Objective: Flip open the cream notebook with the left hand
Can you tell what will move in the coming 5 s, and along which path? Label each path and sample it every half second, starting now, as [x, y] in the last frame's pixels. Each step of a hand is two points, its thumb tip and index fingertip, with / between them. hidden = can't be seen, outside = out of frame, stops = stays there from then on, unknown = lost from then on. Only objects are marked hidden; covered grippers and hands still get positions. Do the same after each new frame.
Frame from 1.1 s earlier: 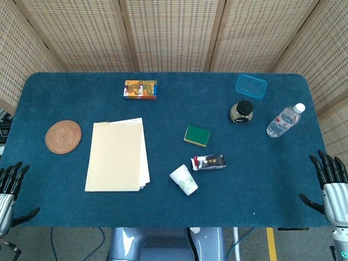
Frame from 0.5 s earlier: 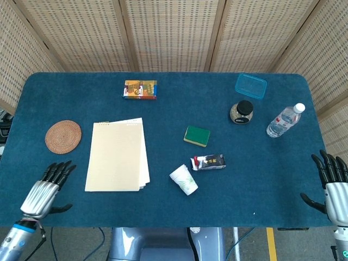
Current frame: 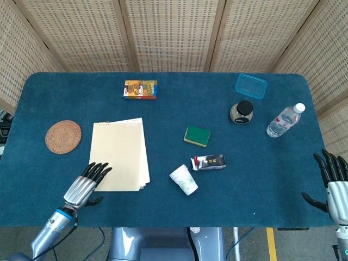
cream notebook: [117, 156] [117, 156] [117, 156] [118, 154] [119, 152] [120, 152] [121, 152] [121, 154] [119, 174] [119, 194] [118, 189]
left robot hand: [103, 197]/[112, 168] [102, 195]/[111, 167] [100, 192]/[108, 164] [99, 189]/[106, 162] [99, 186]/[107, 158] [101, 184]/[110, 153] [102, 181]/[110, 157] [105, 179]/[108, 171] [99, 199]/[103, 193] [93, 209]/[96, 201] [85, 176]/[84, 165]
right robot hand: [302, 193]/[314, 154] [301, 193]/[313, 154] [301, 193]/[313, 154] [301, 194]/[313, 154] [300, 194]/[312, 154] [300, 193]/[311, 154] [300, 193]/[312, 154] [300, 193]/[312, 154] [299, 194]/[309, 155] [297, 194]/[307, 156] [297, 194]/[305, 156]

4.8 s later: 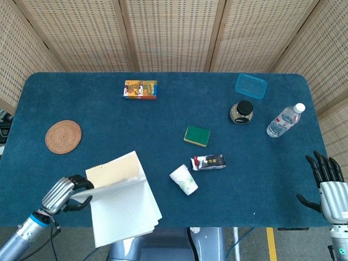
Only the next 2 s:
cream notebook: [121, 200] [113, 173] [105, 158] [107, 159] [108, 160]
left robot hand: [91, 197]/[93, 188] [77, 144]/[70, 130] [60, 124]/[51, 109] [53, 121]/[30, 90] [51, 159]/[33, 119]

